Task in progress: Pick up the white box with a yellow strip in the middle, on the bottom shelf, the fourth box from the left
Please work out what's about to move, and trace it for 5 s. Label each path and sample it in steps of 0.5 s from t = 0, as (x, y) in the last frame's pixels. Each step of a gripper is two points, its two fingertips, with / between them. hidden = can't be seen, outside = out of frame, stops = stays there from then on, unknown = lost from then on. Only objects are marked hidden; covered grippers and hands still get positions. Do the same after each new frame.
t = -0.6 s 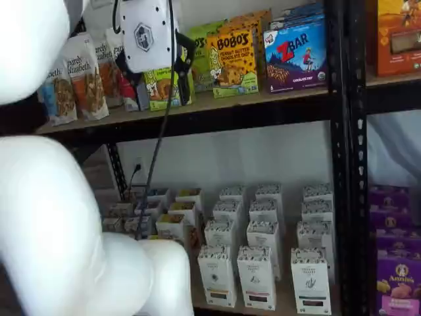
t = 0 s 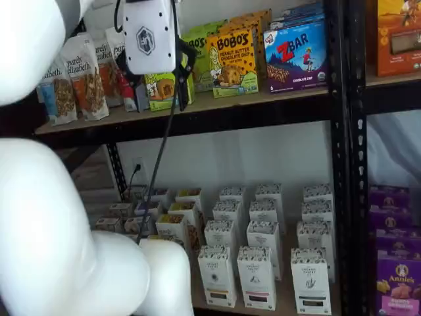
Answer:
gripper: (143, 101)/(182, 100) (153, 113)/(190, 109) (154, 127)/(189, 124) (156, 148)/(189, 144) (157, 167)/(188, 164) (157, 187)/(186, 185) (158, 200)/(187, 198) (160, 207)/(187, 205) (169, 209)/(195, 207) (178, 216)/(202, 215) (183, 224)/(207, 224)

